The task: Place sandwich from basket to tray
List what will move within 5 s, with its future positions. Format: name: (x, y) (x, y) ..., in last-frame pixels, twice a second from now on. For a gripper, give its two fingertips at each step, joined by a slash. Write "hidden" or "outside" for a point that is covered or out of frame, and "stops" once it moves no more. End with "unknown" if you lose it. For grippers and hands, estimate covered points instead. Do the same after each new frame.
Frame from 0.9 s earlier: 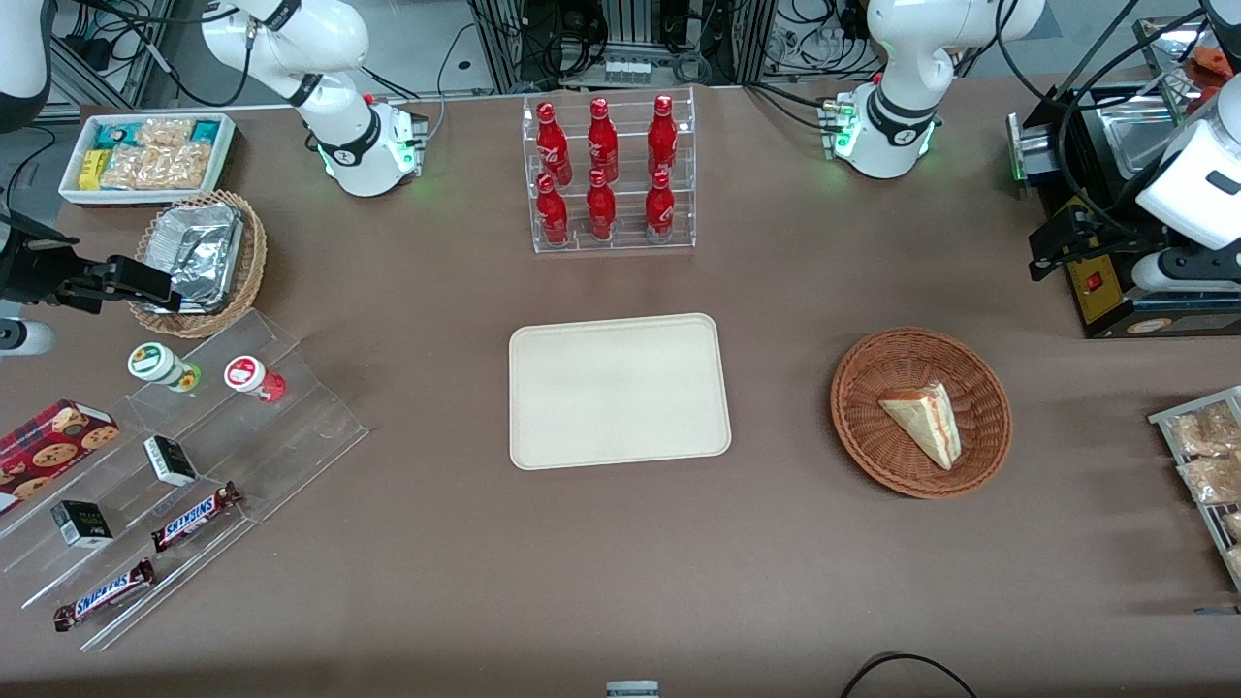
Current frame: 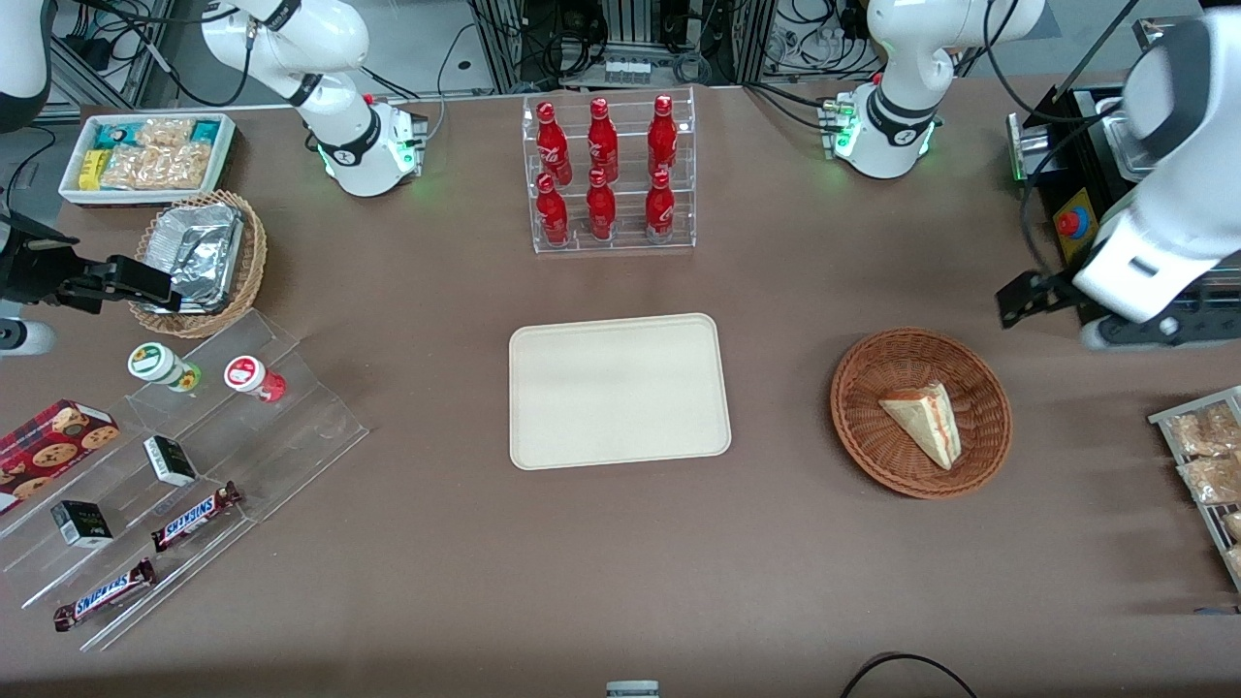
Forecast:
triangular sandwich: (925, 421) (925, 421) (925, 421) (925, 421) (926, 423) (926, 426) (877, 414) (786, 391) (686, 380) (639, 380) (622, 382)
gripper: (1006, 321)/(1081, 317) (947, 374)/(1002, 354) (927, 397)/(974, 373) (909, 410)/(954, 387) (916, 415)/(953, 394) (926, 415)/(939, 408) (931, 389)/(940, 386) (790, 357)/(800, 355) (673, 346)/(682, 344) (620, 361)/(628, 360) (614, 362)/(622, 361)

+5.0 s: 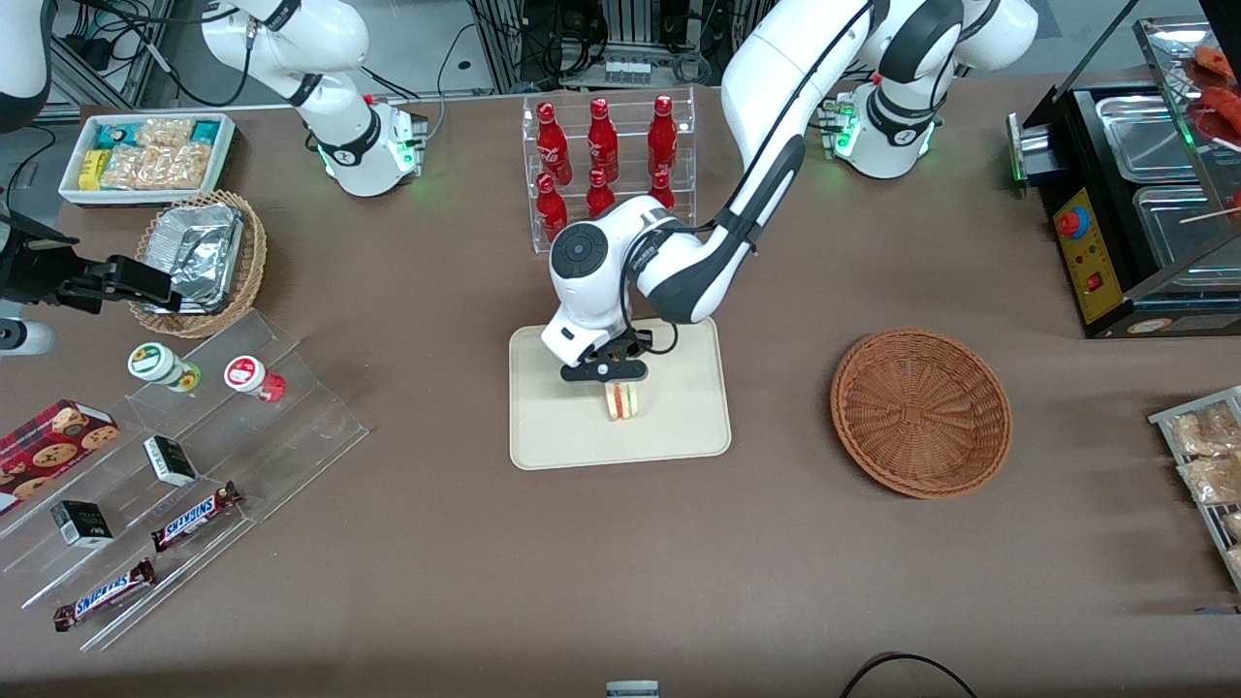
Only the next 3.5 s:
gripper: (614, 362)/(623, 361) (605, 359)/(628, 358) (580, 356)/(634, 353) (633, 350)/(696, 337) (756, 357)/(826, 340) (891, 330)/(968, 320) (1006, 291)/(1089, 292) (1015, 274)/(1097, 274)

